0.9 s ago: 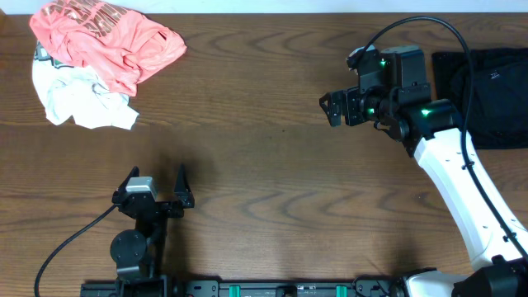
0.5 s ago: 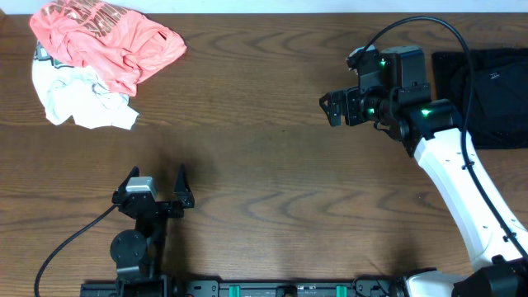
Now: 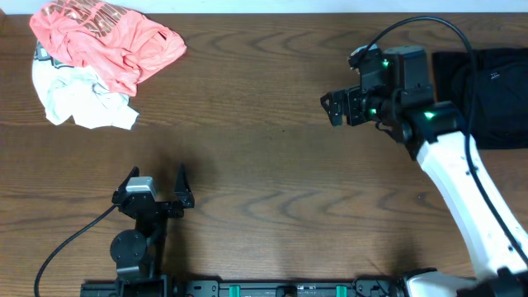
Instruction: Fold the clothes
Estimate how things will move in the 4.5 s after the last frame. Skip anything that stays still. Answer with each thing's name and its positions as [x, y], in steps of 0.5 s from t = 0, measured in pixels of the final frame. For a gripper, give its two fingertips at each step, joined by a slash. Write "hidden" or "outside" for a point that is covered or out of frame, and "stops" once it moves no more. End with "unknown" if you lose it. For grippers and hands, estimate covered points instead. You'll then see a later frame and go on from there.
robot's right gripper: [323, 99]/[361, 89] [364, 124]/[414, 109] [378, 165]/[425, 157] [370, 169]/[412, 163] stops

